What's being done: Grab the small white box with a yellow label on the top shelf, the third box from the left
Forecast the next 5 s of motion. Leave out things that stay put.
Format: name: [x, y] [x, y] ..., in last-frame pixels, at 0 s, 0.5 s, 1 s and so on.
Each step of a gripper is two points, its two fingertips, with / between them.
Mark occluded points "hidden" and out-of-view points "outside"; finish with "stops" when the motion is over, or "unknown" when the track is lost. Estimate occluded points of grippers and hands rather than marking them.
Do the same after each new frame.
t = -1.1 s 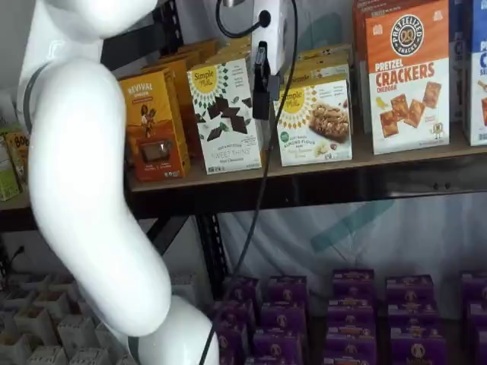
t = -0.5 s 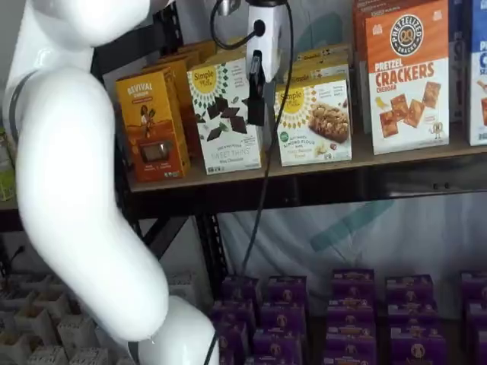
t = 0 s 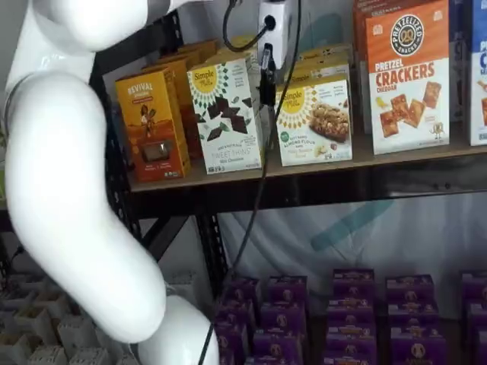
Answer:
small white and yellow almond flour bar box: [313, 121] [313, 121] [313, 121] [313, 121] [313, 121] [313, 121] [313, 121] [313, 121] [310, 122] [298, 131] [283, 144]
gripper: [267, 103]/[277, 72] [293, 107]/[299, 78] [298, 111]/[304, 90] [298, 115]/[304, 96] [299, 117]/[304, 100] [300, 118]/[304, 103] [299, 117]/[303, 105] [300, 116]/[302, 107] [298, 115]/[300, 108] [286, 120]/[289, 115] [269, 134]/[272, 128]

